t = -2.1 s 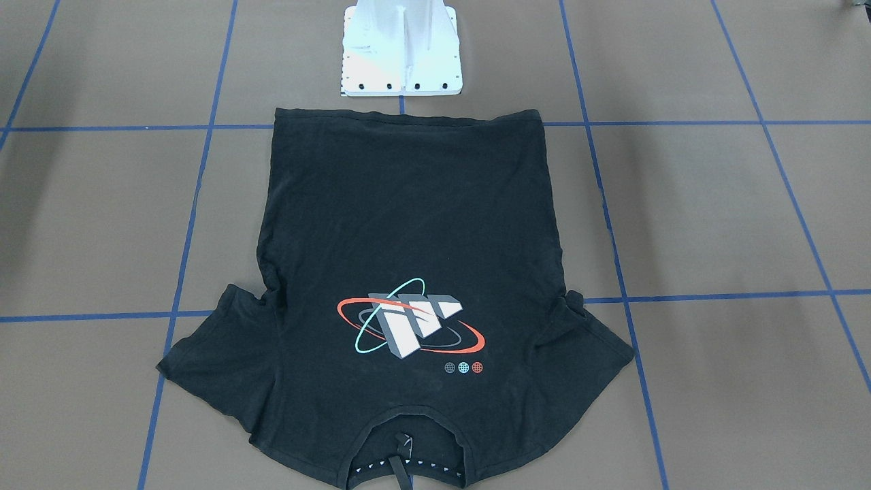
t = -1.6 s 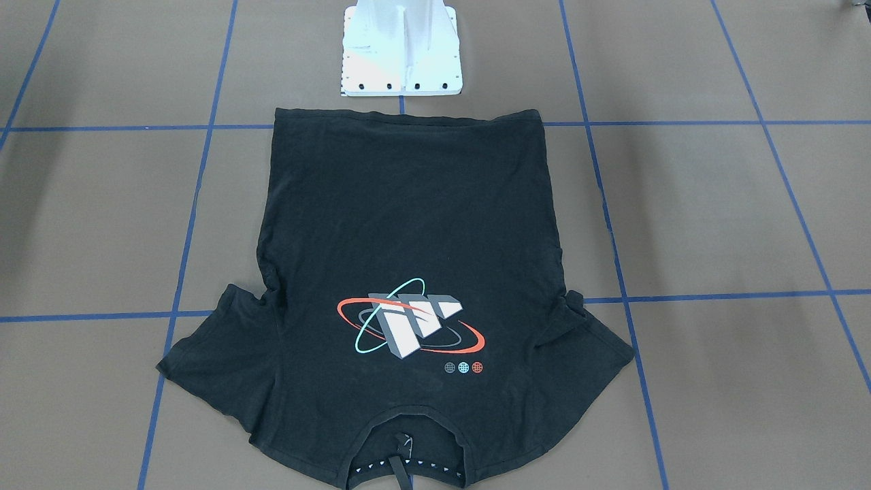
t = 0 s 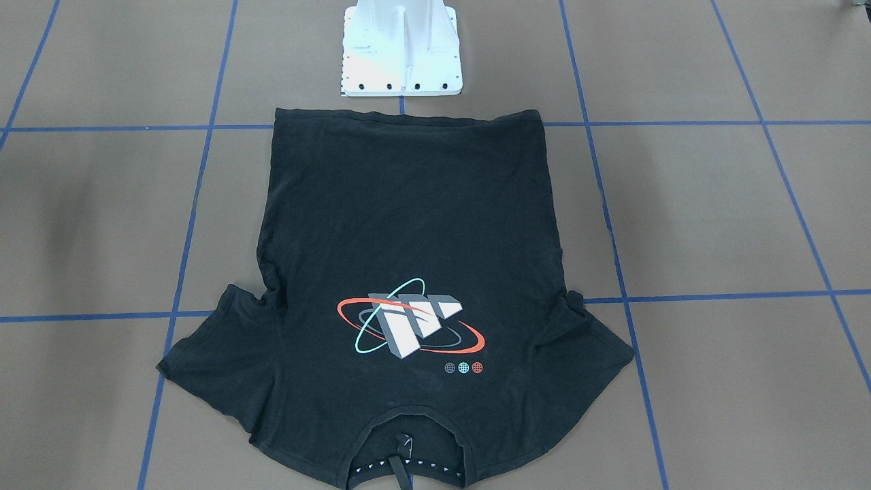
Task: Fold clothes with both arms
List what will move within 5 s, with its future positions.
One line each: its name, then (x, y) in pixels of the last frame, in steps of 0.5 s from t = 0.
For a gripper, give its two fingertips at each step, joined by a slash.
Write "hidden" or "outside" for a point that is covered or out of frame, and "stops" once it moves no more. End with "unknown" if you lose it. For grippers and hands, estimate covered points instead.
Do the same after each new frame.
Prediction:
robot's left gripper: outside outside outside/(851, 284) outside/(845, 286) stops
robot's right gripper: outside (65, 296)/(5, 323) (132, 324)/(76, 350) (177, 354)/(123, 378) (194, 355)/(145, 376) (187, 359)/(154, 372) (184, 361)/(156, 372) (168, 369)/(168, 369) (168, 367)/(167, 367) (253, 350)/(252, 351) (329, 368)/(329, 368)

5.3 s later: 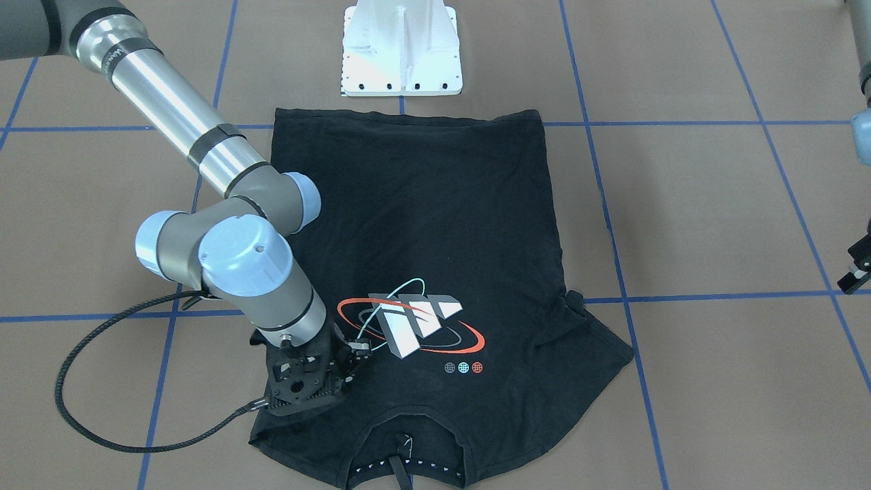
robot's right gripper: (345, 385)/(345, 386) (367, 389)/(366, 389) (389, 382)/(355, 391) (341, 376)/(285, 390) (293, 361)/(241, 374) (291, 353)/(249, 362) (288, 357)/(254, 364) (291, 361)/(263, 367) (289, 360)/(273, 364) (286, 364)/(284, 364) (317, 343)/(315, 344)

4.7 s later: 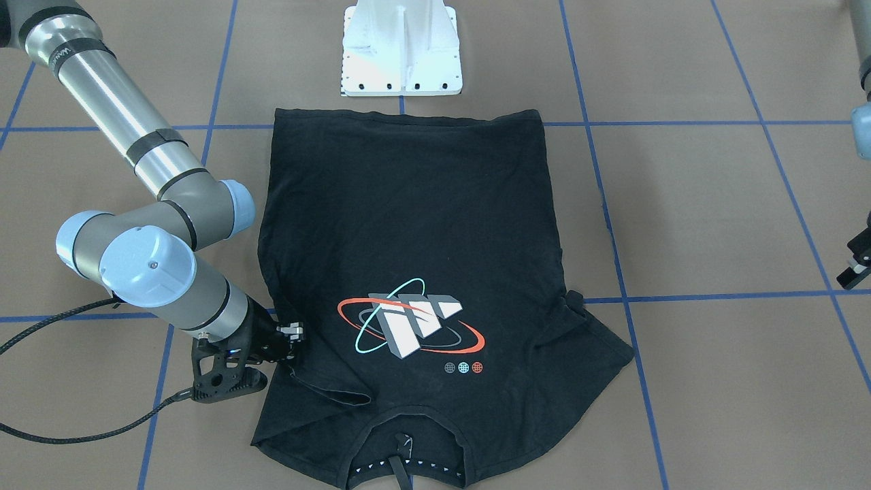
robot's left gripper: outside/(843, 287) outside/(844, 286) outside/(844, 285) outside/(843, 285) (853, 310)/(800, 293) (747, 333)/(702, 320) (689, 339)/(647, 329) (664, 352)/(625, 345) (650, 362)/(613, 357) (644, 361)/(609, 357) (641, 359)/(609, 356)
robot's right gripper: (292, 361)/(291, 362) (336, 327)/(335, 327) (359, 304)/(355, 306) (375, 290)/(345, 305) (372, 294)/(323, 313) (370, 289)/(315, 304) (366, 295)/(310, 309) (370, 295)/(314, 309) stops

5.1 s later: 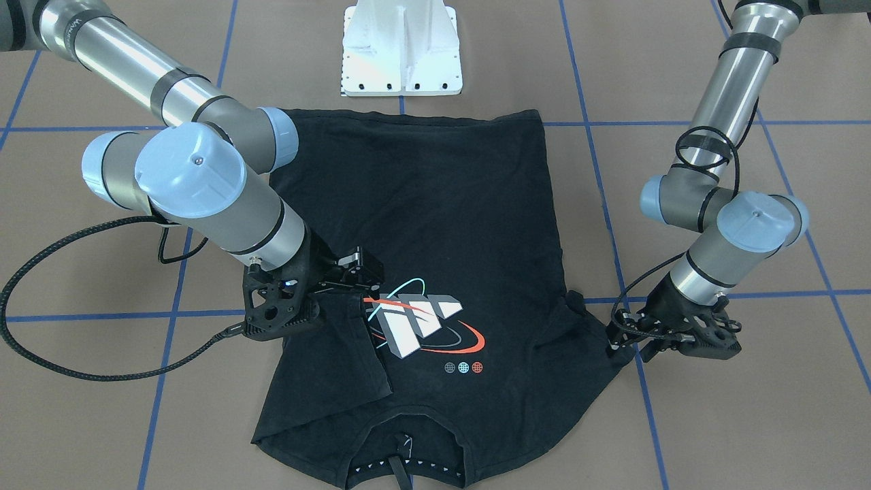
robot's left gripper: (640, 358)/(609, 355) (636, 357)/(609, 354) (633, 357)/(609, 354) (630, 356)/(614, 355) (621, 356)/(620, 356) (606, 351)/(605, 351) (548, 327)/(547, 327) (473, 328)/(472, 328) (462, 337)/(462, 337) (459, 348)/(458, 348) (464, 346)/(444, 349)
robot's right gripper: (375, 295)/(319, 309) (376, 294)/(320, 308) (376, 294)/(320, 308) (375, 295)/(319, 309) (374, 295)/(319, 309) (372, 296)/(317, 310) (367, 298)/(312, 312) (361, 301)/(305, 315) (354, 306)/(298, 319) (351, 308)/(294, 321) (345, 312)/(289, 325)

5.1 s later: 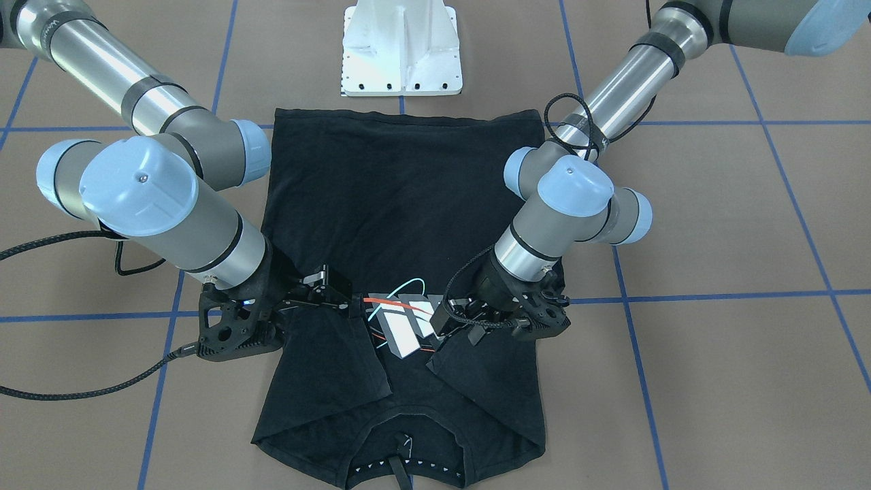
robot's left gripper: (468, 343)/(436, 347) (479, 313)/(436, 314) (557, 249)/(522, 245) (618, 198)/(589, 194) (599, 163)/(573, 159) (566, 133)/(540, 130) (553, 123)/(526, 124) (548, 120)/(521, 121) (536, 120)/(511, 123) stops
robot's right gripper: (345, 313)/(288, 325) (331, 288)/(277, 301) (273, 240)/(224, 248) (248, 185)/(204, 191) (257, 161)/(214, 167) (261, 134)/(219, 140) (267, 127)/(225, 133) stops

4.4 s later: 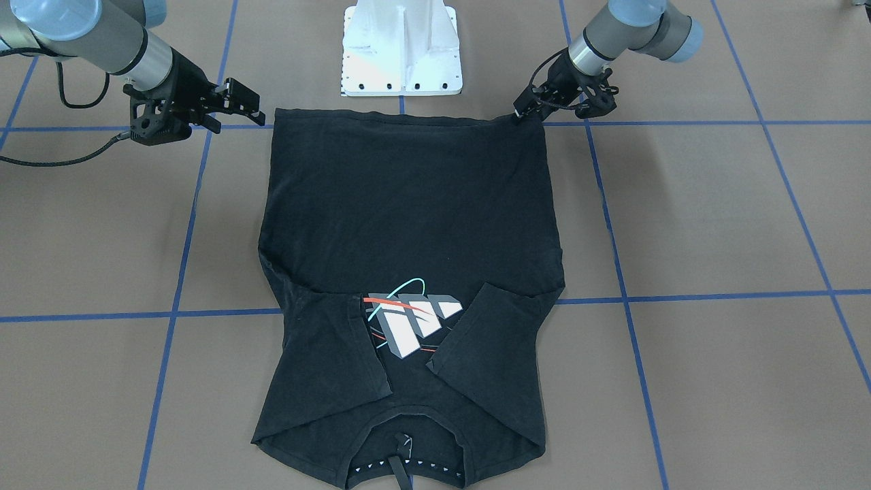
robot's left gripper: (537, 120)/(513, 123) (540, 119)/(516, 122) (539, 118)/(516, 122) (522, 114)/(520, 114) (520, 110)/(519, 110) stops
robot's right gripper: (263, 122)/(222, 130) (265, 122)/(225, 129) (265, 122)/(225, 129) (265, 123)/(225, 130) (272, 125)/(231, 131) (298, 123)/(258, 127) (311, 116)/(272, 120) (310, 116)/(271, 119) (306, 117)/(267, 120) (305, 118)/(271, 120) (300, 119)/(278, 121)

